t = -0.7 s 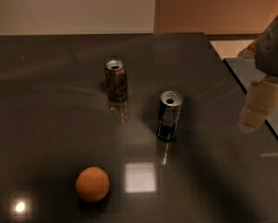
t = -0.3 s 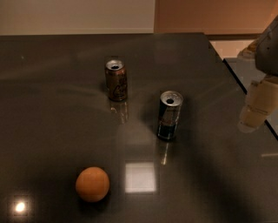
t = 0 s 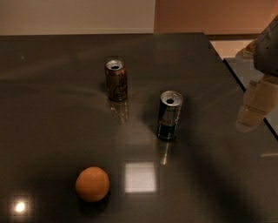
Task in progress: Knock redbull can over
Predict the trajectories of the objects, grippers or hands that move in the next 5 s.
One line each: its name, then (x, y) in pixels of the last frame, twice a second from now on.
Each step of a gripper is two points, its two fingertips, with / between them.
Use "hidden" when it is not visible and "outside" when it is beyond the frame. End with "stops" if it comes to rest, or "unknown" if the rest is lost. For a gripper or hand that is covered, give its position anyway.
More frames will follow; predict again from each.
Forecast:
blue and silver Red Bull can: (169, 115) (169, 115) (169, 115) (169, 115) (169, 115) (171, 114) (176, 110) (181, 107) (196, 107) (212, 111) (218, 119)
robot gripper: (242, 128)/(237, 55) (230, 130)/(227, 62) (213, 132)/(209, 67) (195, 134)/(190, 72) (181, 134)/(177, 78) (173, 130)/(171, 83) (174, 120)/(173, 83) (174, 110)/(175, 83) (187, 109)/(187, 84) (203, 115)/(201, 88) (208, 124)/(205, 97)

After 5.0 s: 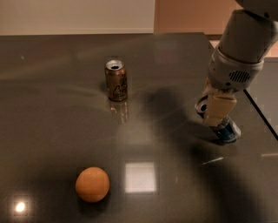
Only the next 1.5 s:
blue and silver Red Bull can: (218, 119) (215, 124) (211, 127) (207, 128)
robot gripper: (208, 124)/(205, 97) (205, 130)/(201, 102) (203, 136)/(197, 102) (202, 142)/(192, 99)

